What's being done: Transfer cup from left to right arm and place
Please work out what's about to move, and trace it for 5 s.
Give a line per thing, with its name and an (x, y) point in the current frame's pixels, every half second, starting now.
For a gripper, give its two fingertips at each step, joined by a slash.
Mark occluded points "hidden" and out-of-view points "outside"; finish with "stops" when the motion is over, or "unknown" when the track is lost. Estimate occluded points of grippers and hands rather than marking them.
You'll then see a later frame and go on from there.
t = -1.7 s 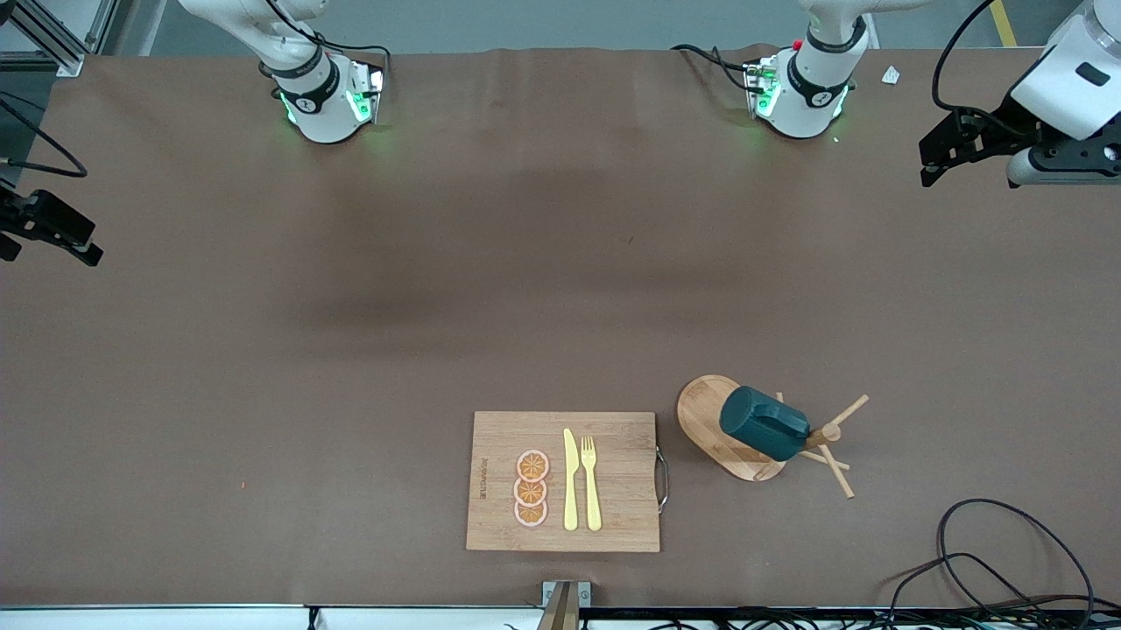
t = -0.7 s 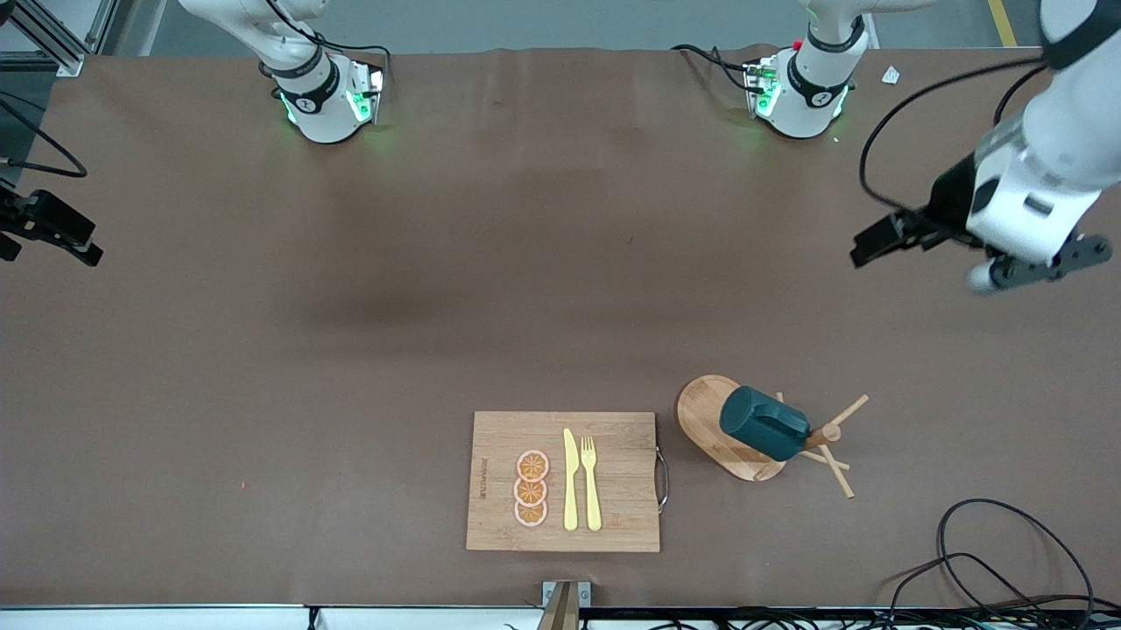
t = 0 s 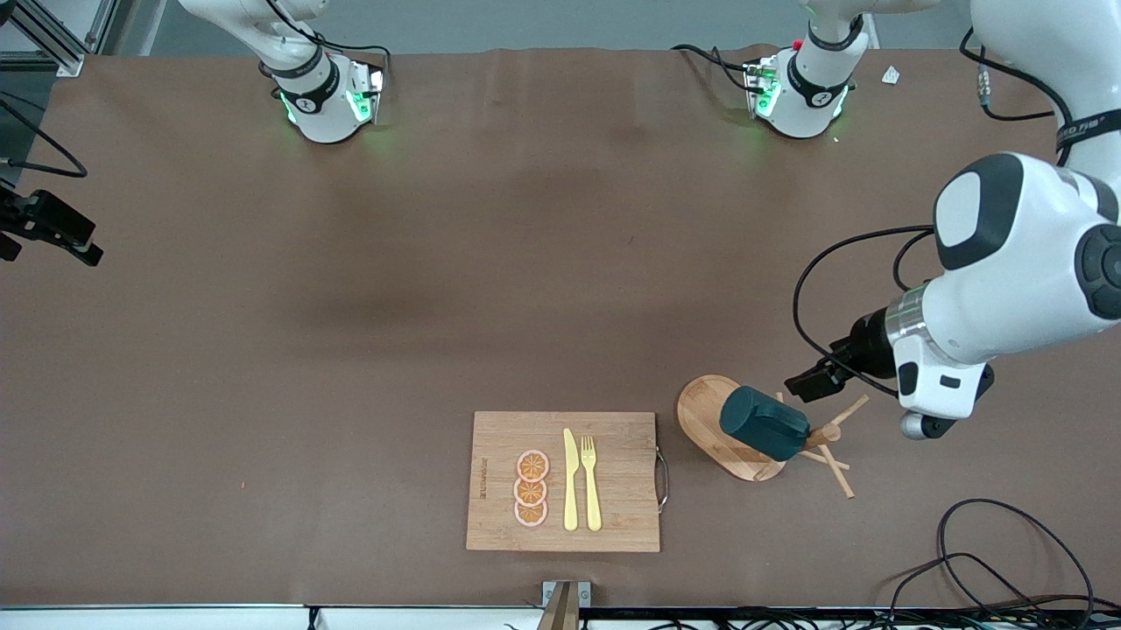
dark teal cup: (764, 422) (764, 422) (764, 422) (764, 422) (749, 418) (710, 405) (592, 353) (523, 327) (495, 326) (491, 321) (489, 316)
robot's left gripper: (792, 386)/(833, 351) (777, 432)/(804, 387) (761, 450)/(780, 401) (752, 451)/(767, 401) (750, 449)/(764, 405) (702, 424)/(724, 383) (561, 344)/(606, 323) (499, 326)/(541, 318) (476, 325)/(516, 324) (464, 297)/(509, 296) (455, 232)/(500, 221)
robot's right gripper: (19, 255)/(95, 259) (19, 255)/(95, 259) (19, 255)/(95, 259) (19, 255)/(95, 259) (19, 255)/(95, 259) (19, 255)/(95, 259) (19, 255)/(95, 259) (19, 255)/(95, 259) (43, 268)/(115, 273) (149, 329)/(207, 327) (199, 328)/(256, 328)

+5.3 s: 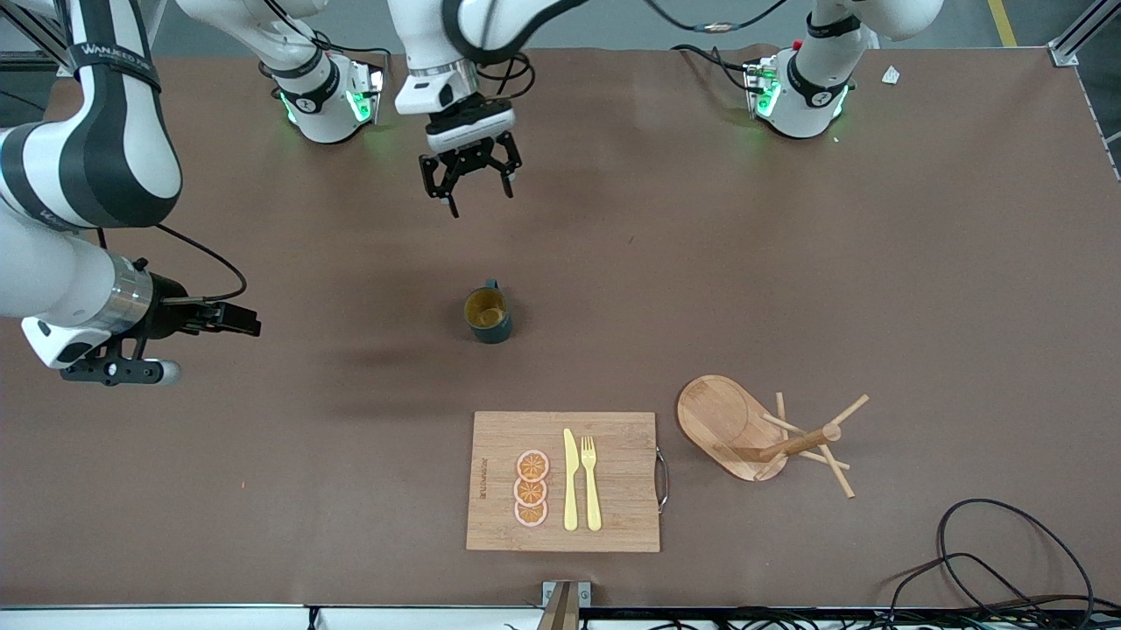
dark teal cup: (489, 315) (489, 315) (489, 315) (489, 315) hidden hidden (403, 357) (282, 402) (226, 430) (217, 436) (217, 436)
robot's left gripper: (458, 215)/(507, 197) (595, 250)/(655, 221) (773, 295)/(839, 269) (881, 262)/(956, 251) (908, 218)/(984, 213) (928, 212)/(1002, 210) stops
robot's right gripper: (199, 327)/(256, 329) (205, 325)/(260, 327) (292, 304)/(346, 320) (463, 281)/(508, 307) (487, 307)/(527, 331) (489, 311)/(509, 321) (461, 336)/(463, 337) (296, 393)/(299, 393) (235, 423)/(237, 422) (207, 443)/(231, 432) (110, 406)/(174, 395)

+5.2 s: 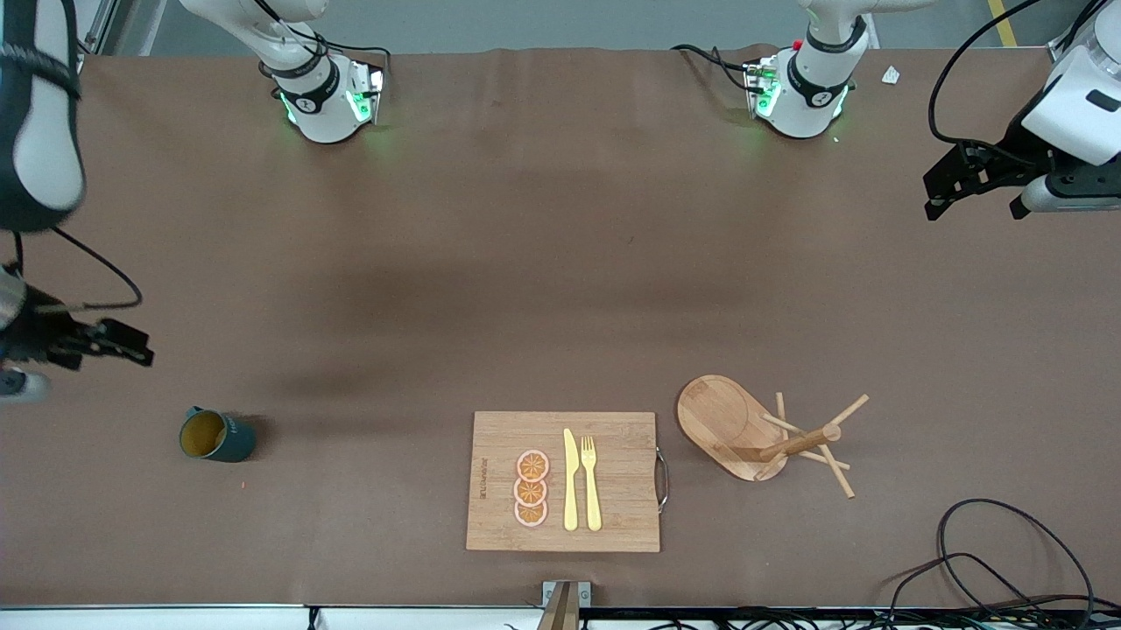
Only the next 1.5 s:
robot's right gripper: (79, 361)/(146, 358) (54, 269)/(122, 275) (23, 267)/(97, 270) (35, 273)/(108, 276)

